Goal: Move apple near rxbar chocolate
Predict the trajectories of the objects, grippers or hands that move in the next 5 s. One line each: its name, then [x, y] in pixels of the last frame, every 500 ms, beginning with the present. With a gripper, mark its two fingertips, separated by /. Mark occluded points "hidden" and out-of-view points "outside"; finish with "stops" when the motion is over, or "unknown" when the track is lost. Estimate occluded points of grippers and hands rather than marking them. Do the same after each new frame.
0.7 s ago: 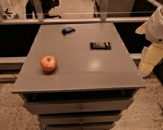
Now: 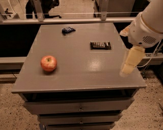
red apple: [49, 63] [49, 63] [49, 63] [49, 63] [49, 63] [49, 63] [49, 63] [54, 59] [59, 55] [59, 55] [66, 50]
robot gripper with yellow fingers: [123, 75]/[121, 34] [106, 76]/[106, 37] [88, 77]/[91, 40] [67, 81]/[72, 47] [53, 81]/[61, 50] [46, 79]/[55, 50] [42, 76]/[52, 52] [48, 69]/[56, 51] [54, 62]/[60, 49] [54, 62]/[60, 49] [61, 58]/[67, 45]

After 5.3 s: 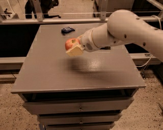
red apple: [73, 45] [94, 32] [107, 31] [117, 36] [118, 38] [114, 40] [111, 42] [114, 43] [117, 44] [117, 45] [117, 46]
robot gripper with yellow fingers: [68, 53]/[75, 40] [88, 40]/[95, 27] [102, 38]/[108, 25] [112, 42]/[117, 30] [113, 45]/[117, 33] [109, 47]/[114, 35] [106, 49]/[111, 37] [109, 49]/[113, 38] [112, 49]/[116, 38] [112, 53]/[120, 37] [112, 57]/[123, 36]

